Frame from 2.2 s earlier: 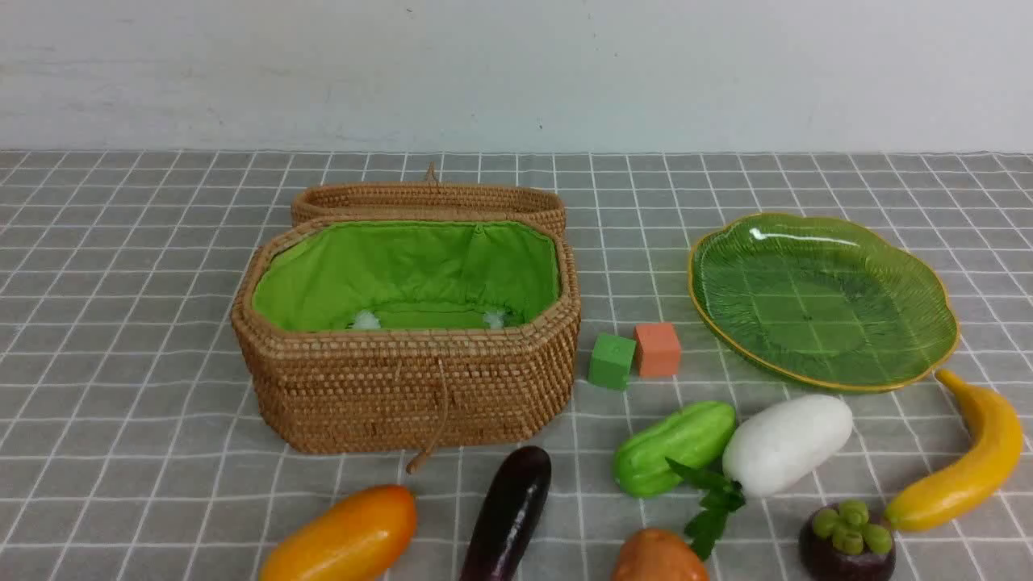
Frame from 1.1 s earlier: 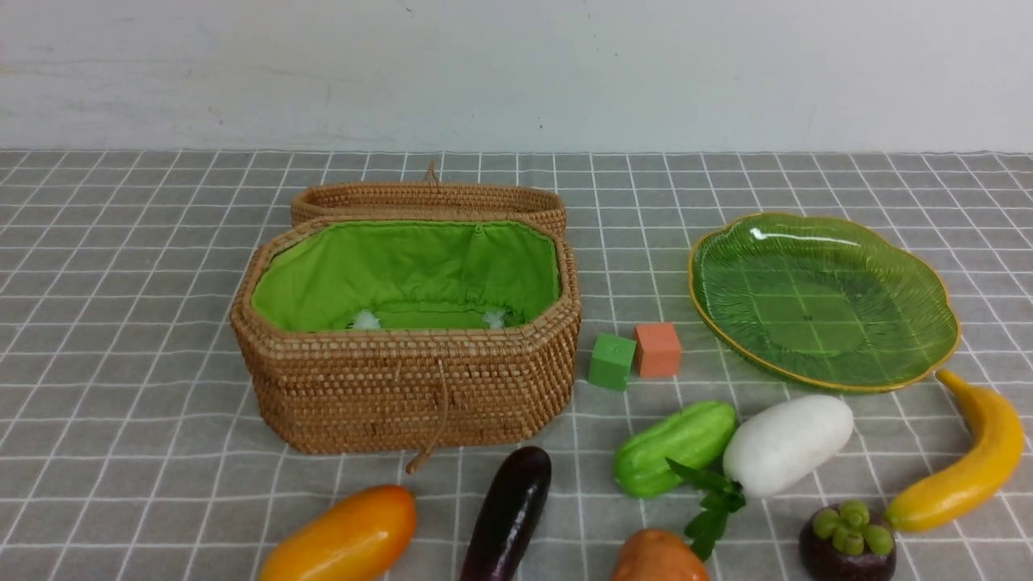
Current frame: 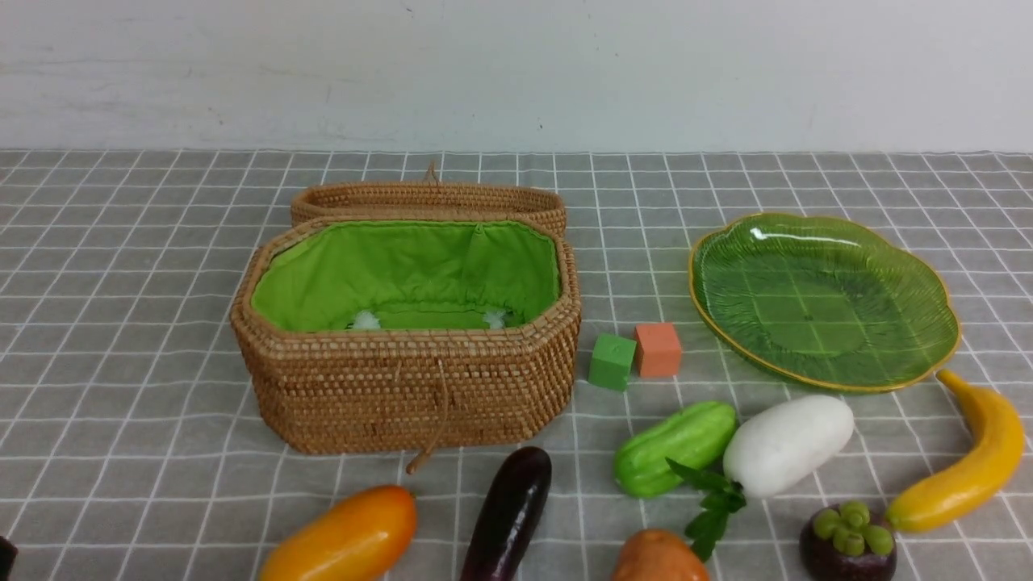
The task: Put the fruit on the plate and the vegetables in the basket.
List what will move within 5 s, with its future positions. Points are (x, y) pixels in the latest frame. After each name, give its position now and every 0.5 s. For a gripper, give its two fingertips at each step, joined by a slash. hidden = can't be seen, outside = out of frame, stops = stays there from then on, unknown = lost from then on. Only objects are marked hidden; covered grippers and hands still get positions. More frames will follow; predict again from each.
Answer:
orange mango: (341, 537) (341, 537) (341, 537) (341, 537) (338, 534) (405, 462) (584, 294) (762, 126) (776, 229) (858, 262) (878, 276)
robot's left gripper: outside/(2, 563) outside outside (145, 419)/(220, 426) (310, 511)/(375, 561) (310, 492)/(368, 532) (476, 19)/(554, 28) (747, 131)/(813, 152) (760, 252)/(822, 255) (753, 254)/(827, 258) (735, 300)/(802, 331)

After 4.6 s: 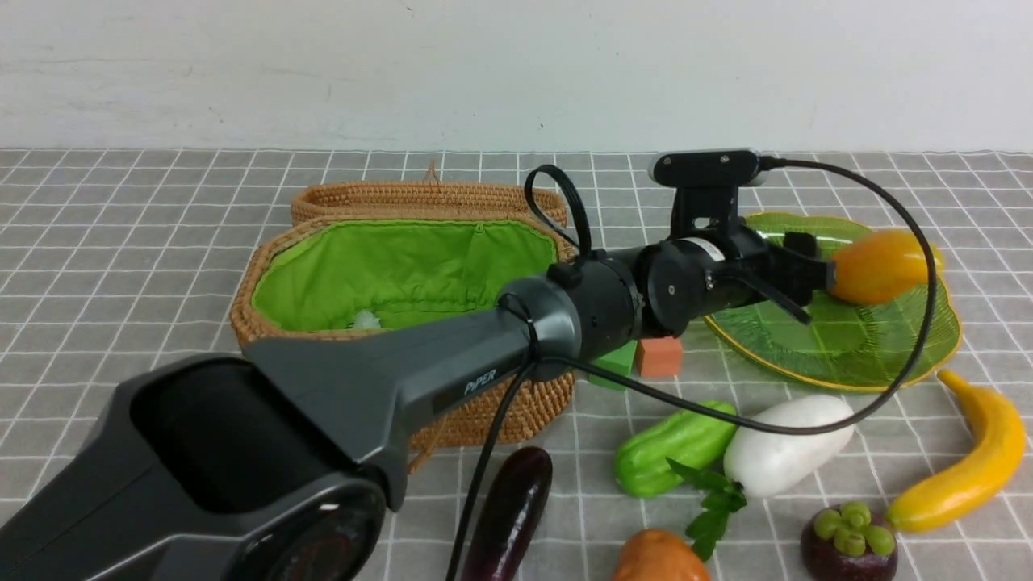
orange mango: (880, 266) (878, 278) (876, 287) stops
purple eggplant: (505, 520) (505, 520) (502, 520) (488, 503) (423, 282) (419, 217) (441, 271) stops
robot's left gripper: (756, 260)/(827, 264) (695, 279)/(761, 319) (465, 423)/(534, 470) (475, 488)/(521, 517) (395, 171)/(452, 205) (399, 200)/(456, 210) (268, 136)/(355, 152) outside outside outside outside

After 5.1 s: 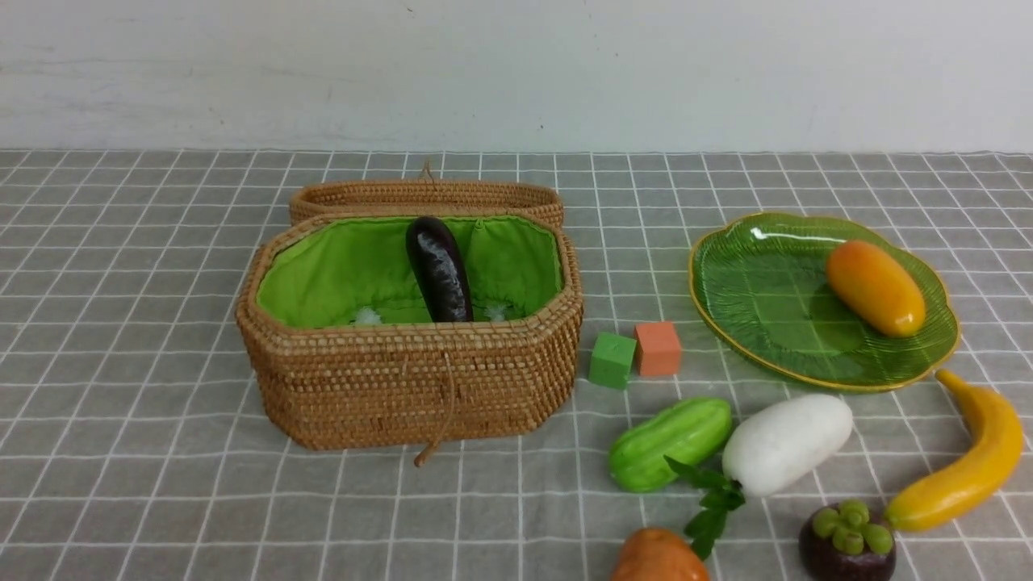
yellow banana: (970, 462) (970, 462) (970, 462) (970, 462) (970, 462) (970, 462) (970, 462) (970, 462) (970, 462) (970, 462) (981, 364)
robot's right gripper: outside outside outside outside outside outside outside outside outside (984, 409)/outside (974, 397)/(1014, 426)

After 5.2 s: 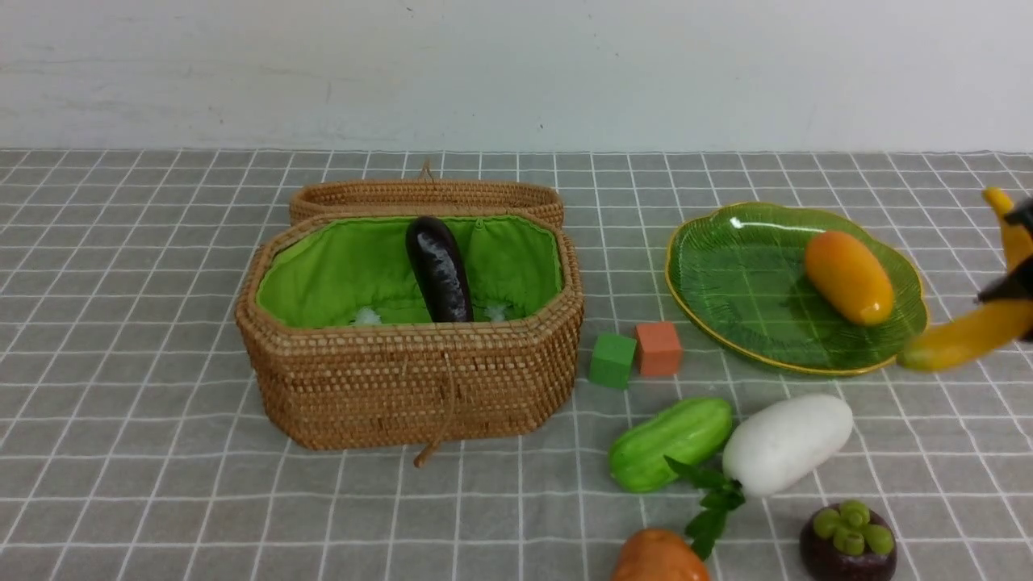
yellow banana: (988, 299) (895, 263) (830, 310) (811, 315) (809, 313) (807, 311) (802, 307) (796, 302) stops
dark purple mangosteen: (847, 544) (847, 544) (847, 544) (848, 523) (848, 471) (849, 420) (828, 341) (768, 324) (752, 321) stops
white radish with leaves: (778, 454) (778, 454) (778, 454) (778, 454) (778, 454) (778, 454) (774, 454) (771, 454) (777, 458) (796, 470) (660, 395)
robot's right gripper: (989, 288)/(1020, 324) (859, 252)/(878, 286) (843, 248)/(884, 310) (850, 443)/(940, 471) (813, 528)/(888, 540) (886, 434)/(902, 439) (847, 304)/(860, 307) (822, 349)/(865, 363) (777, 380)/(842, 438) (769, 426)/(825, 468) (731, 125)/(793, 157)

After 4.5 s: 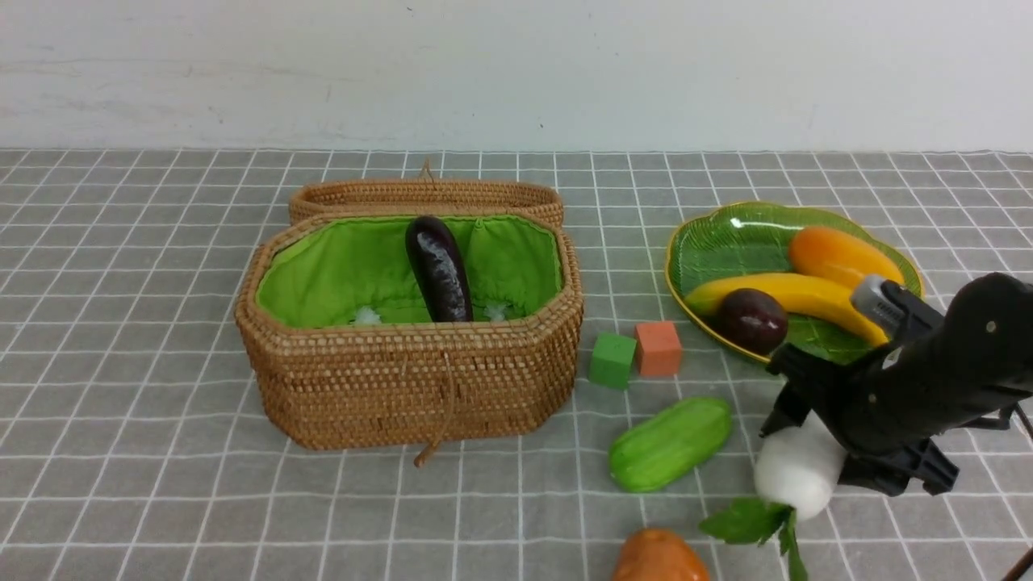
purple eggplant: (439, 274) hidden hidden hidden (400, 300) stops
white radish with leaves: (796, 470) (660, 395) (525, 319) (421, 286) hidden hidden hidden hidden hidden hidden hidden
green cucumber: (671, 444) (671, 444) (671, 444) (671, 444) (671, 444) (675, 452) (648, 331) (550, 171) (423, 268) (373, 307) (373, 307)
robot's right gripper: (769, 426)/(825, 468) (731, 125)/(793, 157) (412, 143)/(473, 145) (486, 157)/(560, 147) (675, 323)/(748, 345) (670, 397)/(723, 448) (657, 332)/(702, 358) (432, 76)/(486, 80) (391, 202)/(469, 193) (625, 372)/(697, 352) outside

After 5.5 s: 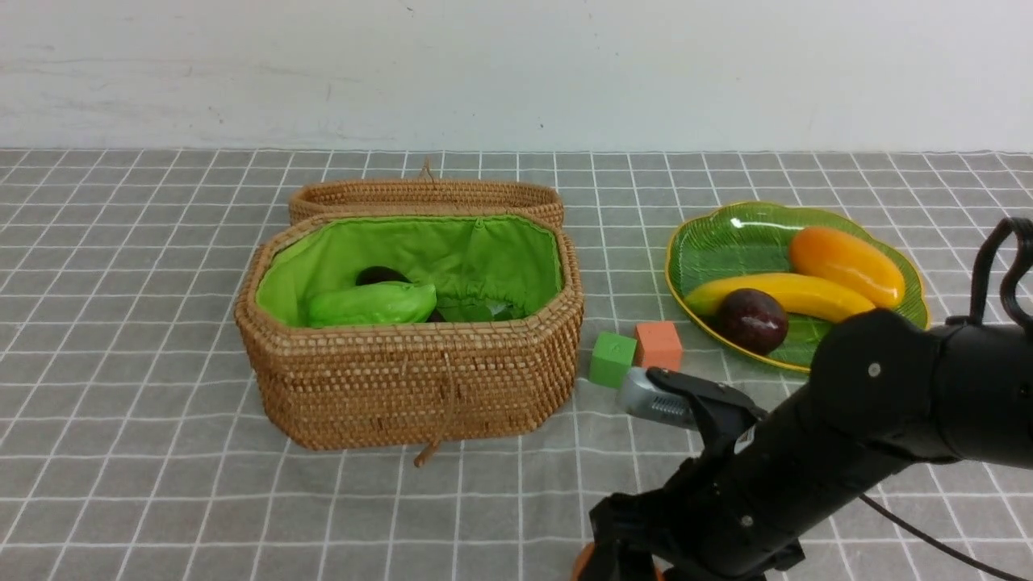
orange-brown potato: (620, 571) (563, 442) (506, 312) (463, 221) (478, 279) (484, 302) stops
robot's right gripper: outside outside (520, 453)/(587, 459) (427, 181)/(490, 191) (453, 219)/(526, 214) (681, 214)/(702, 207) (780, 149)/(781, 149) outside outside outside outside

